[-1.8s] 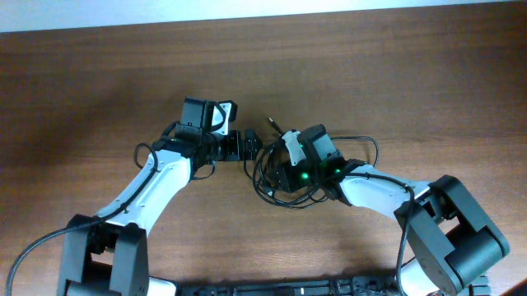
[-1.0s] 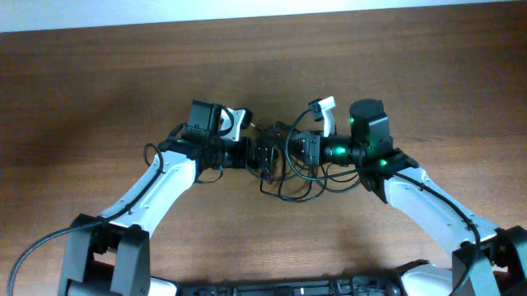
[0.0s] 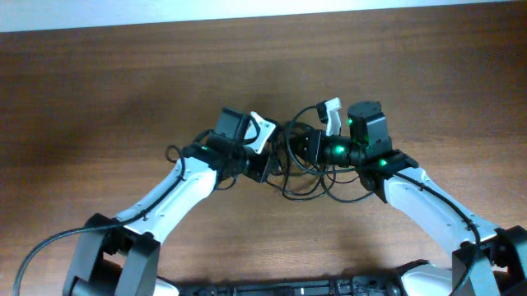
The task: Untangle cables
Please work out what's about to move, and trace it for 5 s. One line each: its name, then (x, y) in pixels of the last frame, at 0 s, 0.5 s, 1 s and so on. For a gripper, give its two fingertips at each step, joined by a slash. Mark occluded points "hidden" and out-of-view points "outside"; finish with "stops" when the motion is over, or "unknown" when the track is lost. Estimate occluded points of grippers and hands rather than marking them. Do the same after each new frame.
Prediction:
short black cable: (298, 163) (212, 138) (209, 130) (224, 155) (232, 171) (237, 181) (238, 182) (240, 183) (240, 183) stops
long black cable: (300, 160) (216, 133) (215, 129) (229, 152) (233, 164) (236, 171) (237, 171) (238, 172) (238, 172) (238, 171) (241, 167)
coiled black cable: (303, 166) (217, 138) (217, 137) (234, 156) (237, 169) (239, 177) (240, 177) (241, 178) stops
robot's left gripper: (273, 163)/(276, 165) (135, 144)/(135, 144) (223, 112)/(223, 112) (198, 125)/(201, 124) (184, 159)/(208, 149) (199, 157)/(216, 159) (193, 160)/(209, 165) (192, 171)/(208, 177) (202, 164)/(213, 169) (202, 173)/(202, 173) (215, 160)/(215, 160)
robot's right gripper: (286, 143)/(286, 144) (402, 58)/(402, 59) (293, 119)/(306, 116) (285, 147)/(294, 145) (284, 155)/(305, 150) (285, 155)/(305, 150) (284, 159)/(305, 154) stops

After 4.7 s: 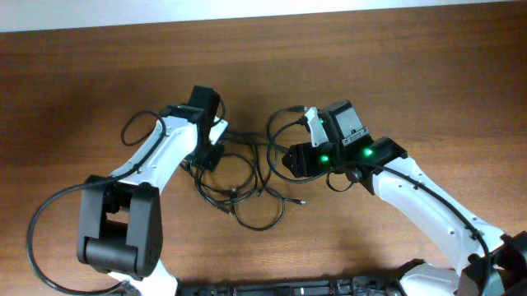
short black cable: (240, 183) (247, 183) (262, 177) (263, 150) (263, 141) (266, 140) (240, 123) (126, 90) (71, 75) (75, 77) (83, 85)
long black cable: (238, 169) (243, 166) (255, 160) (266, 143) (270, 136) (286, 131) (312, 127) (323, 127) stops
coiled black cable: (240, 176) (246, 173) (260, 169) (267, 155) (271, 150) (299, 149) (352, 155) (377, 161) (379, 165) (379, 167) (380, 169)
robot's left gripper: (201, 165)/(201, 165) (210, 169)/(210, 169) (237, 152)/(237, 152) (237, 113)/(237, 113) (235, 117)/(235, 117) (223, 120)/(223, 120) (198, 94)/(198, 94) (16, 62)/(16, 62) outside (46, 110)/(47, 109) (32, 74)/(65, 48)
robot's right gripper: (284, 161)/(305, 157) (282, 161)/(306, 156) (269, 159)/(293, 155) (243, 169)/(267, 163) (255, 144)/(274, 145) (330, 134)/(330, 134) (415, 153)/(415, 153) (424, 159)/(424, 159) (423, 158)/(427, 163) (422, 158)/(428, 164) (397, 152)/(420, 171)

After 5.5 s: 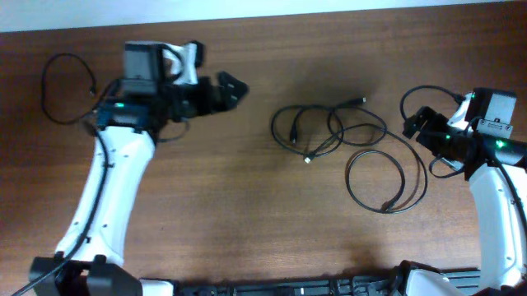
long black cable: (323, 128) (323, 129) (323, 130) (323, 130) (323, 130) (323, 130) (310, 139) (265, 125) (257, 123) (169, 111) (69, 158)
robot's left gripper: (214, 98)/(245, 89) (280, 162)/(306, 147) (276, 155)/(276, 155) (242, 151)/(276, 135) (264, 155)/(289, 149) (269, 160)/(294, 151) (270, 168)/(270, 168) (197, 118)/(197, 118) (185, 111)/(185, 111) (103, 100)/(103, 100) outside
robot's right gripper: (407, 123)/(440, 147) (408, 135)/(442, 159) (408, 135)/(442, 159) (408, 135)/(442, 159) (408, 135)/(442, 160) (408, 135)/(442, 160) (408, 135)/(442, 160) (408, 134)/(441, 159) (341, 126)/(366, 144) (332, 122)/(332, 122) (336, 136)/(336, 137)

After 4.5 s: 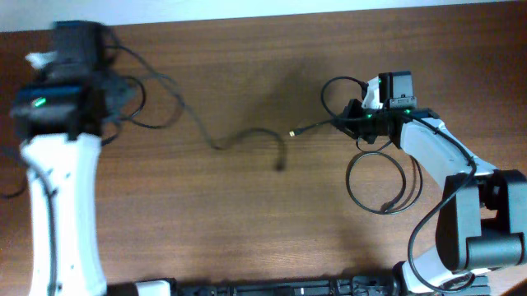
long black cable: (169, 111) (69, 158) (36, 175) (47, 172) (56, 170) stops
coiled black cable: (377, 167) (377, 167) (377, 167) (377, 167) (377, 167) (377, 167) (377, 167) (378, 169) (379, 176) (380, 178) (366, 176)
robot's left gripper: (103, 100)/(103, 100) outside outside (27, 229)/(36, 190) (53, 173)/(70, 133) (181, 129)/(218, 113) (264, 110)/(302, 120) (310, 107)/(339, 132) (348, 152)/(362, 172) (344, 165)/(355, 173) (336, 162)/(336, 162)
robot's right gripper: (332, 122)/(332, 122) (336, 136)/(336, 137) (337, 140)/(338, 140) (334, 137)/(344, 144) (355, 136)/(367, 147) (394, 141)/(406, 155) (429, 137)/(440, 153) (428, 147)/(442, 161) (430, 148)/(445, 163) (434, 151)/(450, 166) (435, 152)/(451, 167)

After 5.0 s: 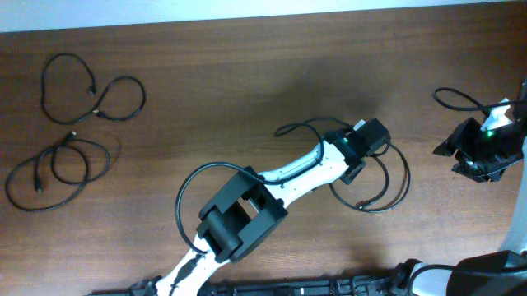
coiled black cable: (366, 176) (268, 109) (200, 100) (190, 118) (182, 136) stops
robot's left gripper: (336, 162)/(336, 162) (238, 101)/(238, 101) (170, 104)/(170, 104) (118, 85)/(165, 77) (65, 182)/(129, 167) (77, 245)/(139, 231) outside outside outside outside (64, 294)/(128, 280)
robot's right gripper: (435, 152)/(451, 167) (435, 151)/(452, 165) (433, 148)/(455, 167) (427, 142)/(461, 172) stops

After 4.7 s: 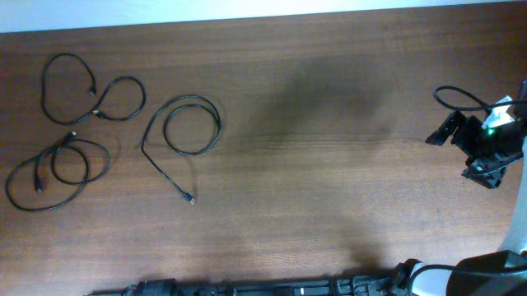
robot's left gripper: outside (104, 208)/(157, 201) (132, 172)/(176, 167) (140, 177)/(181, 172) (138, 178)/(179, 172) stops
robot's right gripper: (428, 141)/(461, 172) (428, 141)/(461, 171) (428, 141)/(461, 171) (428, 141)/(461, 172) (428, 141)/(461, 171) (428, 141)/(461, 171) (428, 141)/(461, 171) (429, 141)/(463, 171) (419, 163)/(465, 183) (420, 232)/(475, 235) (382, 178)/(436, 156)

